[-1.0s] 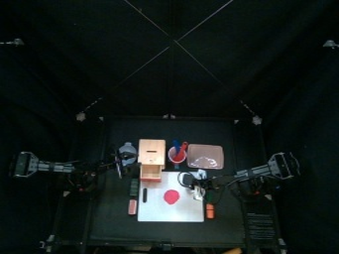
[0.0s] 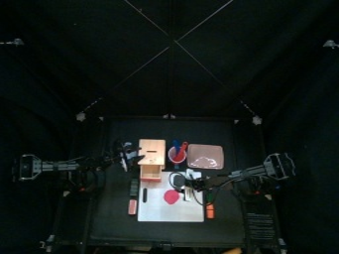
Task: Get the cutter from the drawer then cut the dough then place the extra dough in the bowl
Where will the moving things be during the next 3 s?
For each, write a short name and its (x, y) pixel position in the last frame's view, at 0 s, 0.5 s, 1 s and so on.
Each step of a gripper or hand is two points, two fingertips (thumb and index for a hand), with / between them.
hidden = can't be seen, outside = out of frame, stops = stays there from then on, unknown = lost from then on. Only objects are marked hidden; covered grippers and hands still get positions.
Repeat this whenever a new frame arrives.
hand on the left: outside outside (114, 252)/(113, 242) (120, 250)/(119, 237) (122, 248)/(122, 236) stops
robot's left gripper: (139, 149)/(143, 159) (146, 134)/(151, 142) (152, 131)/(153, 135) (154, 132)/(154, 135) (157, 136)/(157, 139) stops
robot's right gripper: (177, 192)/(177, 182) (162, 195)/(162, 191) (155, 197)/(155, 196) (151, 198)/(151, 197) (148, 197)/(148, 196) (148, 189)/(148, 188) (148, 186)/(148, 185)

